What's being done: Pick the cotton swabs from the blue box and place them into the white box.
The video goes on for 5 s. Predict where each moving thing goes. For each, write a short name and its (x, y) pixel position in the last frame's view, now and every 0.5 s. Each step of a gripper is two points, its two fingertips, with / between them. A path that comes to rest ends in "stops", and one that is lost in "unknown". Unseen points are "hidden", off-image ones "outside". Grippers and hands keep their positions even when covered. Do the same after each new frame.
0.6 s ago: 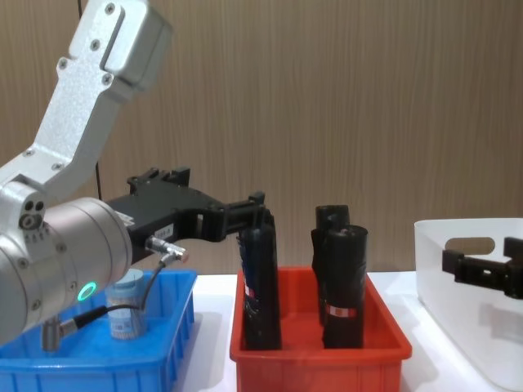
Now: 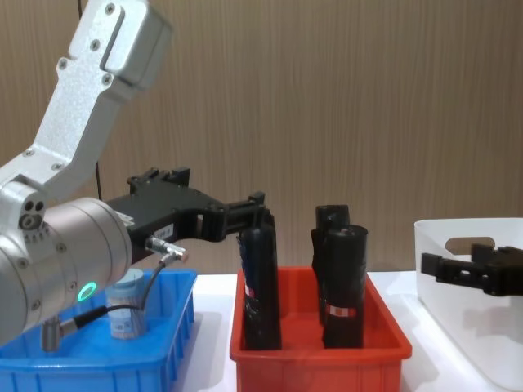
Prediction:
black garbage bag roll: (344, 292) (344, 292) (344, 292) (344, 292) (344, 292) (344, 292) (344, 292) (343, 283) (349, 247) (379, 180) (433, 138)
right gripper: (424, 263)/(474, 254) (389, 260)/(436, 250) (358, 259)/(403, 248) (344, 262)/(388, 250) (331, 265)/(373, 252) (326, 268)/(360, 255) (328, 268)/(349, 257) (329, 258)/(345, 249) (337, 220)/(353, 214) (368, 151)/(384, 149) (420, 111)/(434, 111)

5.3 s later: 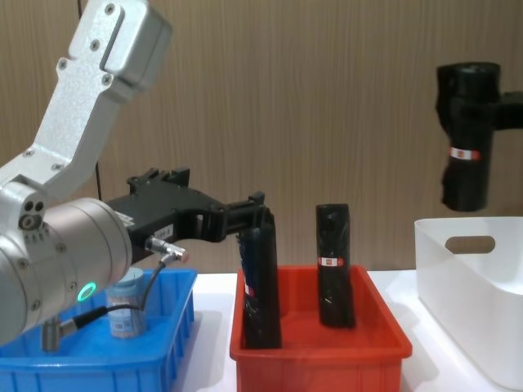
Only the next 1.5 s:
black garbage bag roll: (467, 136) (479, 185) (491, 235) (503, 285)

